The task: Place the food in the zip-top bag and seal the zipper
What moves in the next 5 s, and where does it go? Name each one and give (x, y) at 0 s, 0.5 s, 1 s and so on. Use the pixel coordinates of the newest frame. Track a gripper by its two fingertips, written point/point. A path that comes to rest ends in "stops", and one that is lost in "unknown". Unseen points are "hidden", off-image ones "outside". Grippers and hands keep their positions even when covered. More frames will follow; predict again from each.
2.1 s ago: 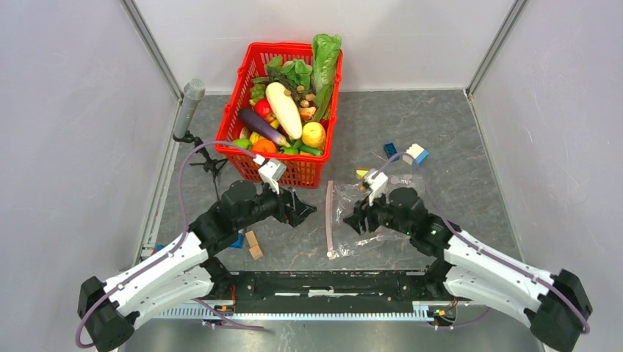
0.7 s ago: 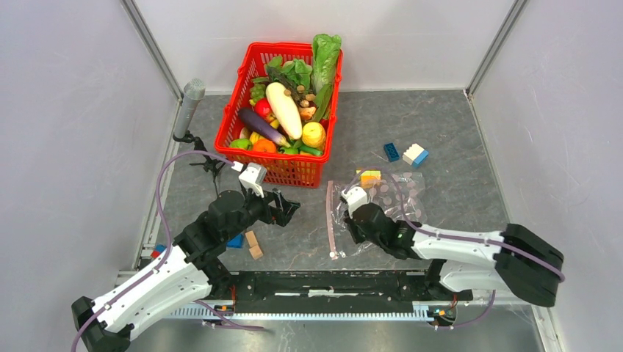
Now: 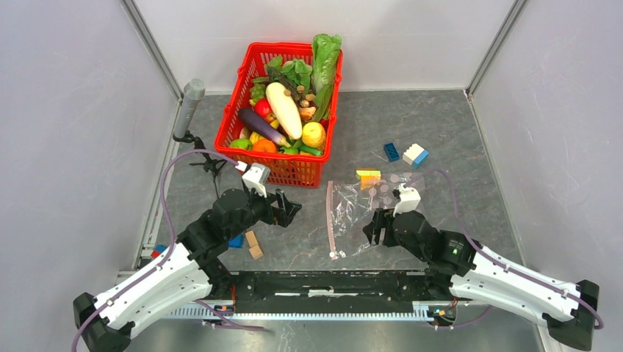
clear zip-top bag with pink zipper: (375, 215) (375, 215) (374, 204) (391, 193) (393, 190) (382, 194) (381, 193) (376, 194) (372, 197) (368, 198) (358, 218)
robot's left gripper: (278, 196)/(300, 204) (276, 197)/(299, 205) (278, 197)/(301, 204) (289, 197)/(309, 205) (315, 206)/(329, 211) (333, 204)/(343, 206) (325, 205)/(338, 206) (334, 204)/(342, 205) (338, 204)/(339, 204) (328, 207)/(329, 207) (319, 219)/(320, 220)
robot's right gripper: (364, 228)/(385, 225) (373, 228)/(393, 231) (381, 220)/(381, 220) (394, 209)/(394, 209) (396, 203)/(396, 203) (385, 206)/(385, 206) (387, 205)/(387, 205) (383, 206)/(383, 206) (381, 210)/(381, 210) (375, 205)/(393, 203) (394, 199)/(415, 197)

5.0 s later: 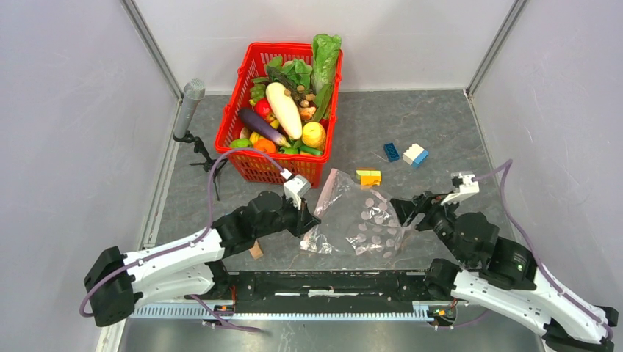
clear zip-top bag with pink zipper: (357, 220) (361, 223) (362, 217) (362, 214) (362, 213) (369, 221) (373, 220) (371, 219) (368, 210) (359, 197) (357, 190)
robot's left gripper: (320, 219)/(320, 220) (330, 220)/(330, 220) (329, 214)/(329, 214) (326, 213)/(326, 213) (328, 214)/(328, 214) (313, 203)/(332, 227) (306, 204)/(330, 222) (322, 216)/(339, 227) (336, 211)/(336, 211) (329, 191)/(329, 191) (338, 190)/(338, 190)
robot's right gripper: (391, 199)/(412, 196) (347, 197)/(367, 195) (334, 194)/(350, 193) (328, 192)/(344, 191) (331, 193)/(336, 193) (345, 207)/(345, 207) (348, 213)/(348, 213) (347, 216)/(347, 216) (353, 208)/(353, 208) (364, 195)/(377, 192) (343, 201)/(362, 195)

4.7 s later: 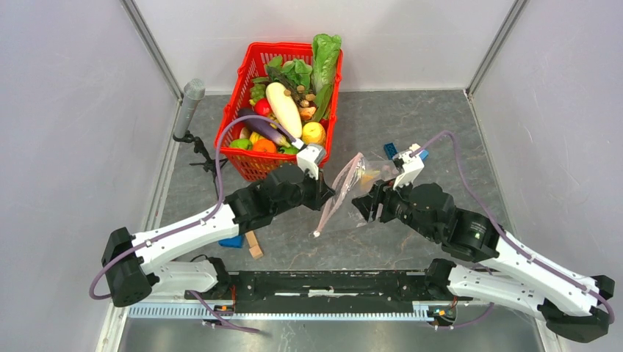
clear zip-top bag with pink zipper: (355, 191) (358, 190) (359, 190) (361, 190) (363, 191) (365, 191) (359, 182) (363, 177) (372, 175) stops
robot's left gripper: (334, 191)/(334, 191) (345, 191)/(345, 191) (343, 190)/(343, 190) (347, 190)/(347, 190) (348, 193)/(348, 193) (355, 196)/(355, 196) (355, 194)/(355, 194) (347, 189)/(347, 189) (338, 177)/(338, 177) (343, 179)/(343, 179) (336, 176)/(352, 181)
robot's right gripper: (353, 199)/(371, 193) (343, 194)/(364, 191) (350, 194)/(364, 193) (356, 194)/(363, 193) (356, 193)/(372, 192) (366, 186)/(378, 186) (362, 193)/(370, 193) (377, 201)/(377, 201) (389, 188)/(389, 188) (381, 181)/(381, 181) (383, 173)/(383, 173)

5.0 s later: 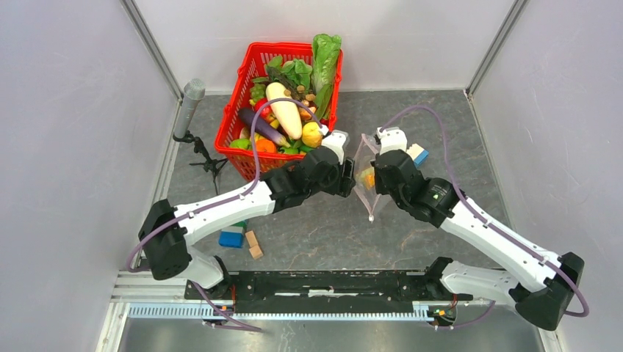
clear zip-top bag with pink zipper: (376, 175) (373, 168) (371, 170) (370, 171) (369, 171) (369, 171) (370, 172) (373, 174) (374, 175) (367, 164) (367, 163)
green napa cabbage: (325, 65) (325, 65) (325, 65) (325, 65) (325, 65) (325, 64) (324, 59) (324, 43) (329, 61) (314, 90) (321, 109)
robot's left gripper: (336, 175)/(354, 181) (326, 137)/(352, 146) (326, 65)/(353, 74) (318, 59)/(341, 64) (320, 54)/(338, 56) (326, 56)/(330, 56) (328, 57)/(329, 57) (325, 37)/(326, 37) (322, 51)/(323, 52) (295, 81)/(296, 81) (306, 104)/(306, 105)
robot's right gripper: (381, 173)/(381, 173) (371, 167)/(371, 167) (368, 173)/(368, 173) (366, 176)/(366, 176) (365, 176)/(365, 176) (364, 177)/(364, 177) (365, 178)/(365, 178) (370, 181)/(370, 181) (370, 180)/(370, 180) (360, 163)/(360, 163) (357, 161)/(357, 161)

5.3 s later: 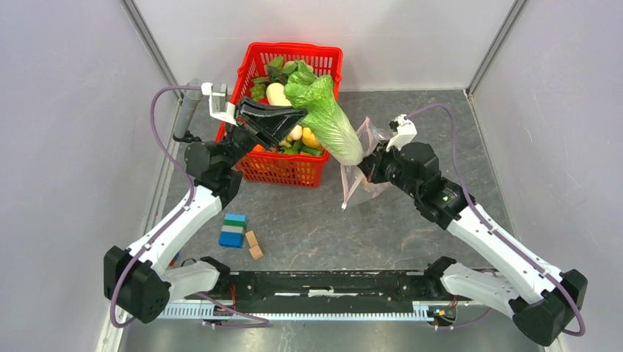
clear zip-top bag with pink zipper: (368, 163) (369, 169) (367, 175) (366, 179) (365, 179) (364, 177) (369, 174) (372, 171) (371, 175) (373, 178) (374, 179)
robot's left gripper: (307, 108)/(307, 109) (312, 108)/(312, 109) (308, 101)/(308, 101) (306, 100)/(306, 100) (304, 98)/(304, 98) (299, 97)/(300, 97) (299, 99)/(299, 99) (307, 104)/(308, 104) (307, 107)/(308, 107) (317, 115)/(318, 116) (318, 119)/(318, 119)
robot's right gripper: (358, 161)/(358, 161) (361, 170)/(361, 170) (360, 175)/(360, 175) (360, 179)/(360, 179) (361, 178)/(361, 178) (362, 177)/(362, 177) (367, 173)/(367, 173) (369, 171)/(369, 171) (367, 174)/(367, 174) (364, 172)/(364, 172) (364, 167)/(364, 167)

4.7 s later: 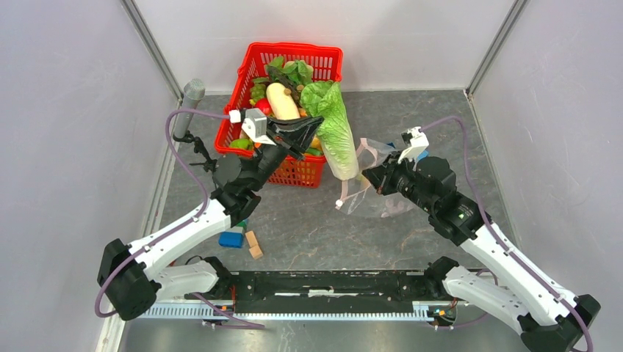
clear zip-top bag with pink zipper: (375, 180) (373, 179) (382, 190) (377, 179) (384, 185) (387, 184) (376, 183) (380, 193) (362, 193) (345, 191) (350, 195)
green napa cabbage: (332, 128) (329, 127) (331, 135) (326, 136) (326, 140) (315, 141) (314, 144) (309, 151) (302, 154) (300, 155) (306, 158)
robot's left gripper: (321, 115)/(322, 115) (315, 121)/(316, 121) (317, 131)/(317, 131) (308, 128)/(308, 128) (307, 134)/(307, 134) (292, 136)/(292, 136) (293, 138)/(293, 138) (289, 144)/(289, 144) (276, 146)/(276, 146) (279, 146)/(279, 147) (293, 150)/(294, 150)
robot's right gripper: (365, 171)/(365, 171) (364, 163)/(364, 163) (363, 163)/(363, 163) (363, 167)/(363, 167) (363, 170)/(363, 170) (358, 171)/(358, 171) (356, 175)/(356, 175) (352, 176)/(352, 176) (345, 180)/(345, 180) (340, 185)/(340, 185) (346, 192)/(346, 192)

